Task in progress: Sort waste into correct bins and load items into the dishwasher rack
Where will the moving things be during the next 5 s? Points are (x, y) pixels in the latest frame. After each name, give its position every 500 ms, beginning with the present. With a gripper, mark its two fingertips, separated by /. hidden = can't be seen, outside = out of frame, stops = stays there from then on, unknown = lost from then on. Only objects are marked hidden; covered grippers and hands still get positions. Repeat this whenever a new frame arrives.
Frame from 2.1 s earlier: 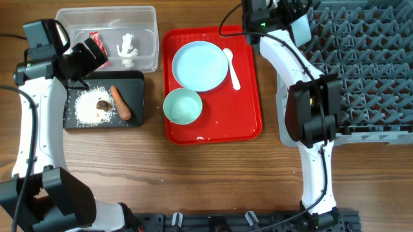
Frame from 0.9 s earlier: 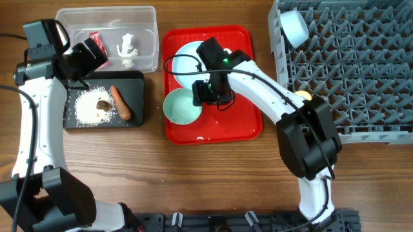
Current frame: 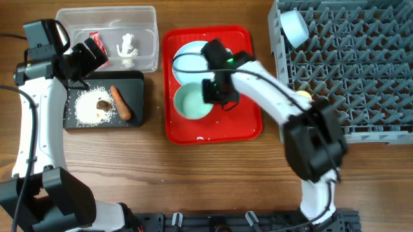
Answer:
green bowl: (193, 101) (295, 59) (338, 45) (329, 47) (321, 49) (320, 51) (319, 54) (310, 63) (301, 70) stops
robot's right gripper: (214, 99)/(214, 99) (347, 55)/(347, 55) (351, 36)/(351, 36) (323, 38)/(323, 38) (325, 39)/(326, 38) (332, 41)/(333, 41) (318, 47)/(321, 43) (302, 51)/(305, 46) (261, 45)/(281, 28) (202, 56)/(214, 54) (216, 80)/(226, 83)

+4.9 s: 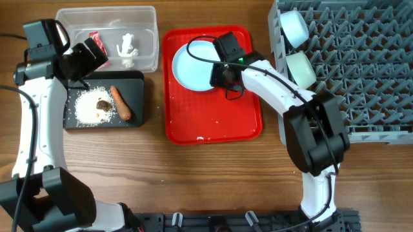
light blue plate: (200, 66) (195, 78) (208, 50) hidden hidden hidden (336, 29) stops
robot's right gripper: (216, 80)/(225, 82) (221, 84)/(222, 84) (230, 62)/(230, 62) (374, 14)/(374, 14) (377, 7)/(377, 7) (355, 12)/(361, 9) outside (237, 21)/(270, 15) (219, 48)/(244, 53) (217, 52)/(235, 56) (218, 52)/(231, 53)

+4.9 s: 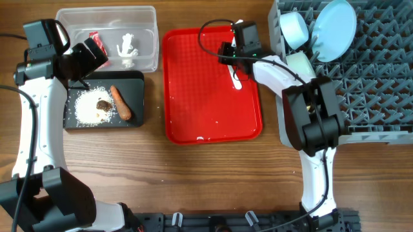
white plastic spoon: (232, 68) (231, 69) (232, 72) (275, 87) (335, 105) (334, 112) (335, 117) stops
robot's right gripper: (220, 51)/(232, 53) (222, 54)/(229, 53) (223, 55)/(224, 55) (286, 37)/(288, 37) (358, 94)/(359, 96) (366, 99)/(366, 100) (361, 67)/(382, 97) (341, 106)/(378, 118) (323, 108)/(366, 108) (297, 118)/(334, 114) (296, 119)/(332, 115)

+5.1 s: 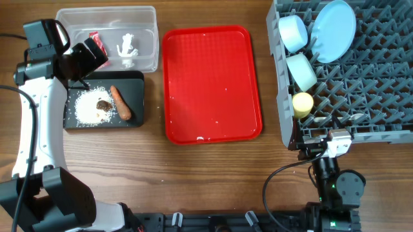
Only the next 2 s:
robot's left gripper: (76, 73)/(103, 54) (71, 56)/(102, 41) (96, 107)/(129, 103) (107, 125)/(139, 123) (104, 124)/(137, 122)

